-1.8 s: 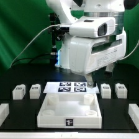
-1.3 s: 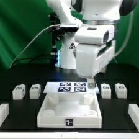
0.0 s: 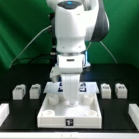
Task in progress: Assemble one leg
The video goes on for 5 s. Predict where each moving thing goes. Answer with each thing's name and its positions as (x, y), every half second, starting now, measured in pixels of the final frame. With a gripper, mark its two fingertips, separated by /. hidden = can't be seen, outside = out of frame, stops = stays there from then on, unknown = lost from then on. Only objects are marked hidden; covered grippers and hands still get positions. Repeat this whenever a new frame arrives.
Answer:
white square tabletop: (70, 110) (70, 111) (70, 111) (77, 114) (95, 119) (105, 121) stops
gripper: (72, 104)/(72, 95) (72, 102)/(72, 98) (72, 100)/(72, 99) (72, 100)/(72, 100) (94, 107)/(94, 106) (101, 110)/(100, 109) (101, 113)/(99, 105) (101, 115)/(98, 104) (100, 115)/(98, 104) (106, 100)/(111, 92) (112, 97)/(128, 91)

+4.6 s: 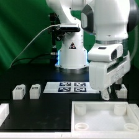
white table leg with tags: (121, 91) (121, 91) (121, 91) (121, 91) (121, 91) (121, 91) (123, 91) (124, 91) (123, 89) (120, 81) (115, 80)
gripper: (109, 99)/(118, 91) (113, 97)/(130, 91) (115, 95)/(135, 91) (116, 91)/(135, 89) (116, 89)/(134, 86) (116, 92)/(134, 90) (119, 92)/(130, 91) (121, 92)/(129, 91) (121, 92)/(129, 91) (116, 79)/(125, 77) (113, 73)/(124, 71)

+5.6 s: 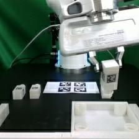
white table leg with tags: (109, 78) (116, 87) (123, 96) (129, 106) (132, 107) (136, 107) (134, 110) (131, 113) stops
gripper: (101, 71)/(113, 70) (109, 87)/(121, 86) (115, 92)/(128, 90) (121, 99)/(134, 97) (123, 101)/(135, 99) (130, 100)/outside (124, 101)/(136, 100) (123, 107)/(135, 105) (119, 108)/outside (116, 109)/outside (114, 105)/outside

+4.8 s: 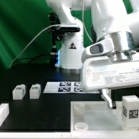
white table leg with tags: (131, 113) (131, 113) (131, 113) (131, 113) (131, 113) (129, 113) (130, 113) (133, 114) (135, 114) stops
gripper: (116, 109)/outside (117, 93)/outside (119, 97)/outside (118, 100)/outside (114, 107)/outside (118, 109)/(135, 105) (122, 108)/(136, 107) (127, 106)/(137, 110) (137, 105)/outside (120, 105)/outside (120, 108)/outside

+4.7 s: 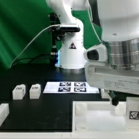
gripper: (118, 106)/outside (123, 109)/outside (129, 108)/outside (131, 108)/(136, 113) (130, 106)/outside (127, 105)/outside (121, 112)/outside (129, 111)/outside (130, 110)/outside (132, 110)/(136, 115) (127, 105)/outside

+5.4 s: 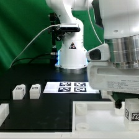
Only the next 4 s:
gripper: (120, 109)/outside (121, 116)/outside (125, 114)/(138, 116) (129, 111)/(133, 117) (130, 109)/(131, 118) (127, 107)/outside (122, 110)/outside (121, 110)/outside (121, 110)/outside

